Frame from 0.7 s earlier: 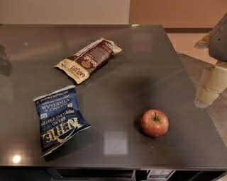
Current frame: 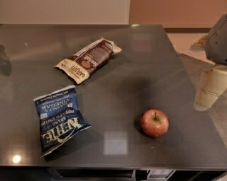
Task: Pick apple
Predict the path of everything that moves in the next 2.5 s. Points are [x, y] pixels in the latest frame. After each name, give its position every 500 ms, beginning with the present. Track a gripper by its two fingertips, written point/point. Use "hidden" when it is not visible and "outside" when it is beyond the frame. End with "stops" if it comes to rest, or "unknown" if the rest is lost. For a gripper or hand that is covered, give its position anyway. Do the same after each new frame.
robot gripper: [190, 49]/[198, 109] [177, 63]/[193, 123] [164, 80]/[187, 140] [156, 91]/[181, 152] [151, 101]/[172, 152] [149, 110]/[162, 145]

